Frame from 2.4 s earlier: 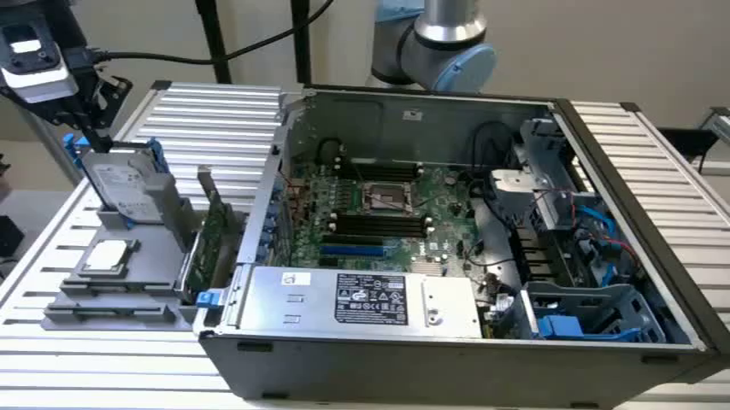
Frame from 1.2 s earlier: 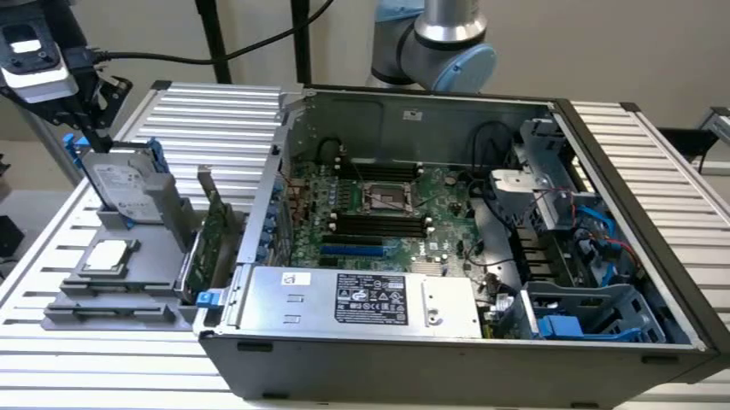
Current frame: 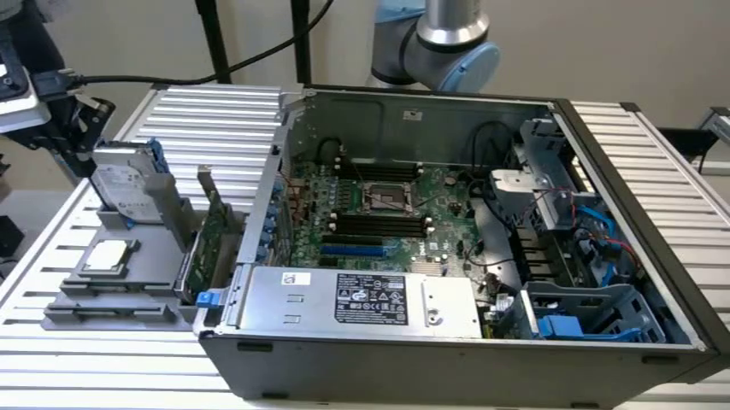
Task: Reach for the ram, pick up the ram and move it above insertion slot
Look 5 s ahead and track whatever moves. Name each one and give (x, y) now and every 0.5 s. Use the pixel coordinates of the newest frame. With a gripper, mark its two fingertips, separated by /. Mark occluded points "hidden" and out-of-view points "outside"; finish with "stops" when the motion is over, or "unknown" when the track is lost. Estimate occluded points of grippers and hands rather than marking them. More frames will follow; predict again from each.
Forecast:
gripper: (92, 173)/(92, 173) (82, 186)/(82, 186) (72, 202)/(72, 201) (65, 217)/(64, 217) (74, 225)/(73, 225) stops

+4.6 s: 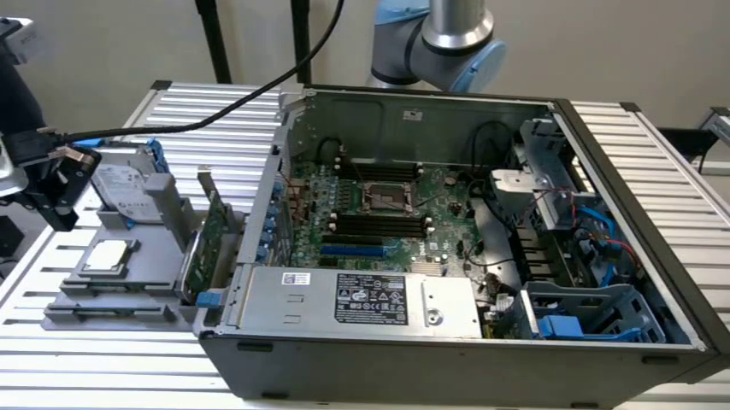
gripper: (75, 226)/(74, 226) (76, 229)/(75, 229) (77, 231)/(76, 231) (78, 234)/(77, 234) (79, 236)/(78, 236) (80, 239)/(79, 239) (81, 241)/(80, 242) (82, 244)/(81, 244) (83, 246)/(82, 247) stops

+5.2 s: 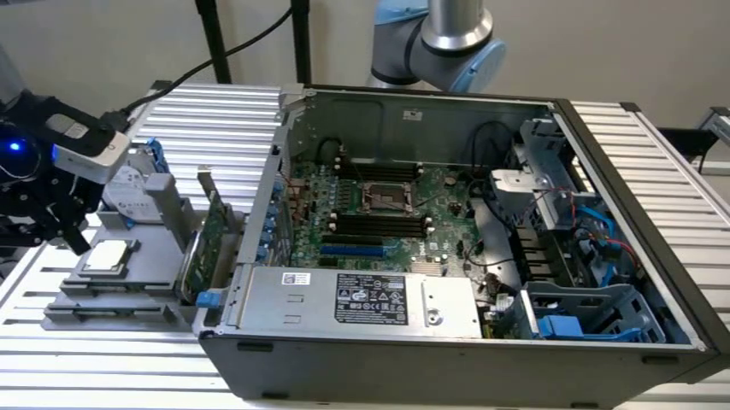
gripper: (85, 251)/(85, 252) (86, 253)/(85, 253) (86, 254)/(86, 254) (87, 254)/(86, 255) (87, 255)/(86, 255) (87, 255)/(87, 256) (87, 256)/(87, 256) (86, 256)/(86, 256) (86, 255)/(86, 256) (90, 247)/(81, 264) (94, 247)/(81, 272)

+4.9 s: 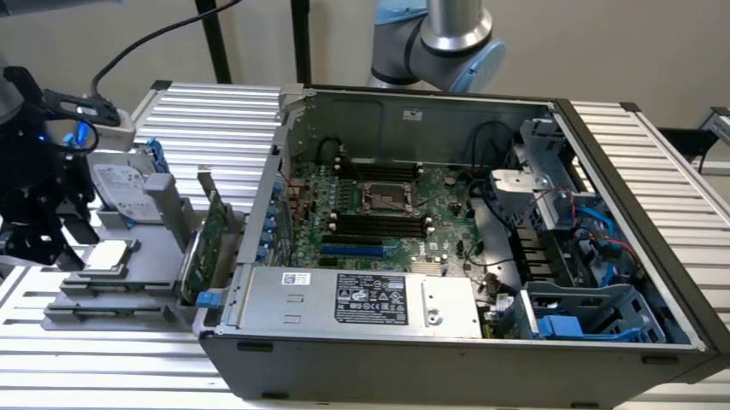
gripper: (93, 246)/(80, 271) (94, 255)/(82, 280) (96, 264)/(83, 289) (98, 270)/(86, 296) (100, 275)/(88, 301) (103, 279)/(91, 305) (105, 282)/(94, 308) (106, 287)/(95, 312) (108, 293)/(97, 318) (111, 296)/(101, 321) (113, 298)/(104, 323)

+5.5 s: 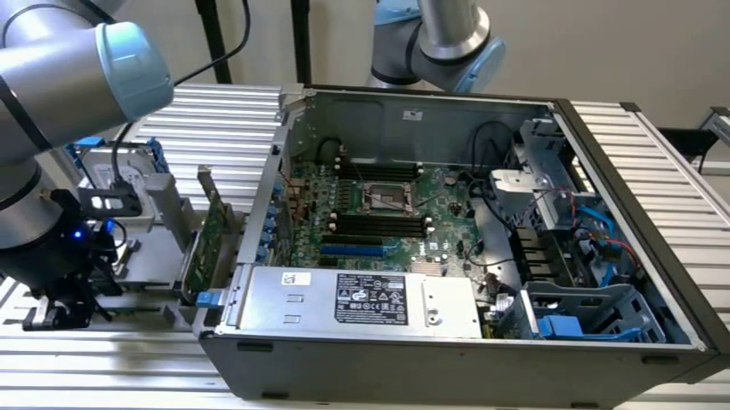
gripper: (115, 301)/(105, 327) (115, 303)/(106, 328) (117, 305)/(108, 329) (116, 312)/(111, 325) stops

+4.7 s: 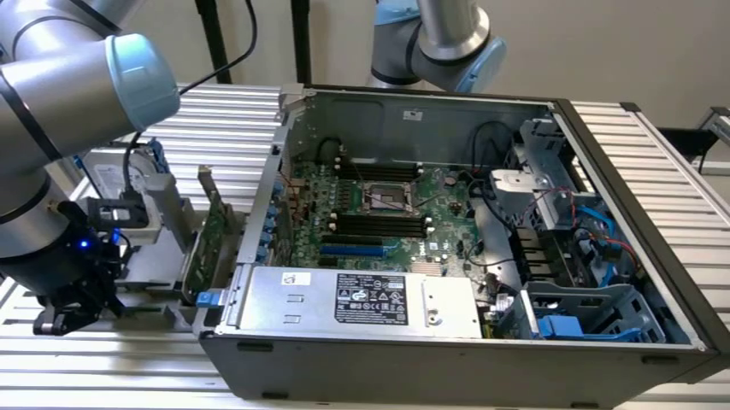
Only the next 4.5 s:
green RAM stick: (107, 312) (102, 306) (97, 301) (90, 293) (82, 283) (73, 272) (68, 259) (66, 244) (63, 230) (60, 215)
gripper: (116, 318)/(115, 321) (114, 315)/(112, 318) (109, 309)/(107, 312) (101, 299)/(100, 302) (93, 287)/(91, 290) (84, 275)/(83, 278) (76, 261)/(74, 264) (71, 247)/(69, 250) (71, 231)/(69, 235) (77, 215)/(75, 218)

